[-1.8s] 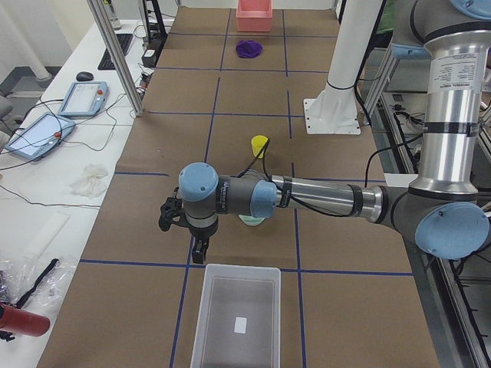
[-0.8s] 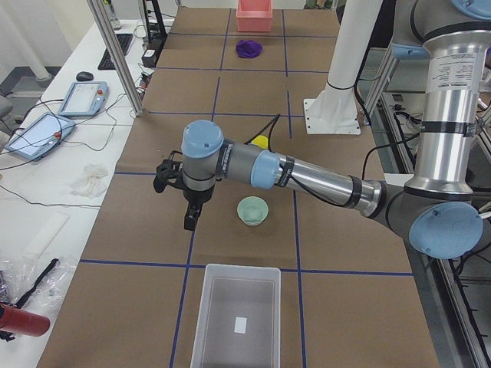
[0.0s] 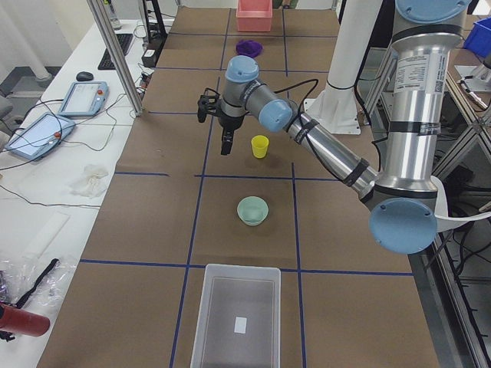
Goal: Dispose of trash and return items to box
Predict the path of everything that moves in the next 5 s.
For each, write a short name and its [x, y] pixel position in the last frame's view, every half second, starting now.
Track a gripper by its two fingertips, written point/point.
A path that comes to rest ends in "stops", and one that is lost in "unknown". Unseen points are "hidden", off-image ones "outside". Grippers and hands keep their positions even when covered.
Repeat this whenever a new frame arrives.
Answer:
yellow cup: [260, 146] [260, 146] [260, 146] [260, 146] [260, 146] [260, 146] [260, 146] [247, 145] [229, 144] [215, 158] [204, 185]
robot's left gripper: [224, 155]/[226, 134] [251, 147]/[251, 129] [257, 147]/[256, 131] [256, 150]/[255, 135] [258, 155]/[258, 140] [263, 157]/[262, 142] [263, 158]/[263, 148] [260, 150]/[260, 149] [236, 145]/[236, 144] [208, 162]/[209, 161] [192, 195]/[192, 194]
robot's right gripper: outside outside outside outside outside outside outside outside outside [240, 11]/[241, 5] [243, 33]/[244, 26]

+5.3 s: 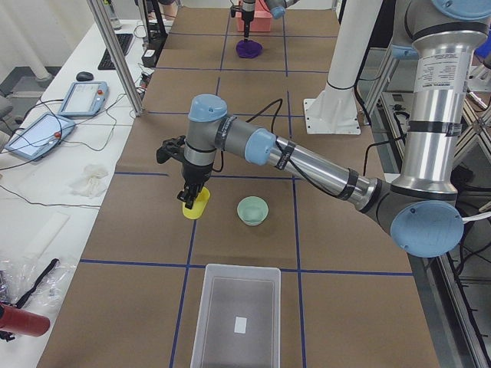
yellow cup: [196, 204] [195, 216] [195, 229] [211, 244] [226, 258] [236, 274] [242, 288] [242, 291] stops
purple cloth: [249, 48] [249, 48] [248, 47] [243, 36] [239, 24] [236, 15] [235, 9] [235, 6] [235, 3] [241, 2] [249, 2]
robot's left gripper: [189, 208]/[190, 207] [187, 219]/[188, 218] [188, 234]/[188, 233] [196, 247]/[196, 247] [217, 267]/[218, 266] [233, 280]/[234, 279] [237, 297]/[237, 296] [239, 297]/[240, 295] [227, 297]/[236, 276] [204, 264]/[215, 239] [206, 239]/[215, 215]
robot's right gripper: [246, 43]/[247, 36] [249, 47]/[248, 40] [249, 46]/[248, 43] [243, 32]/[243, 31] [239, 15]/[239, 15] [237, 2]/[237, 2] outside outside outside outside outside

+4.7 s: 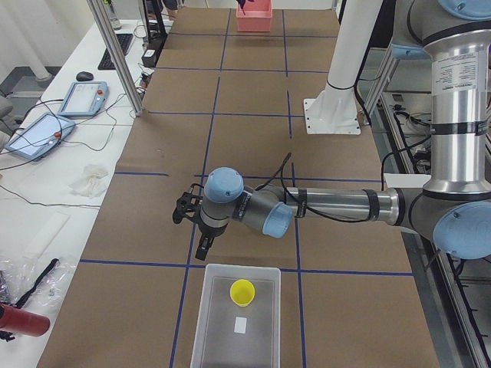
pale green bowl: hidden hidden [252, 210] [252, 210] [252, 210] [252, 210] [252, 210] [251, 211] [244, 220] [236, 228] [232, 233]
purple cloth: [243, 2] [251, 2] [259, 3] [262, 5] [259, 9] [257, 13] stops
robot's left gripper: [202, 255]/[212, 230] [213, 234]/[220, 211] [234, 227]/[238, 205] [237, 227]/[241, 206] [239, 229]/[243, 208] [245, 228]/[248, 209] [250, 227]/[253, 211] [252, 224]/[253, 218] [256, 212]/[256, 211] [243, 220]/[243, 220] [215, 268]/[215, 267]

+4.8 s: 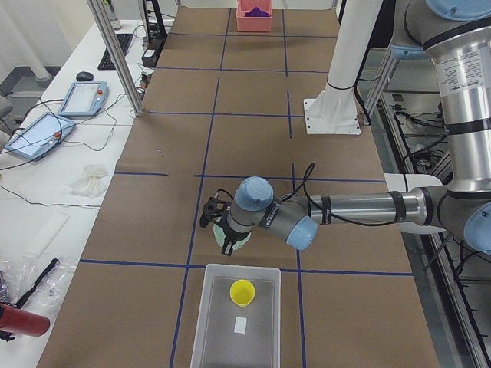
pale green bowl: [232, 233] hidden hidden [245, 325] [245, 337] [245, 349] stops
robot's left gripper: [227, 245]/[228, 245] [211, 306]/[211, 305] [228, 343]/[228, 342] [241, 352]/[241, 351] [231, 361]/[235, 331] [195, 322]/[204, 287] [186, 273]/[197, 244] [199, 258]/[208, 231] [213, 268]/[218, 240] [209, 265]/[213, 237] [208, 264]/[212, 236]

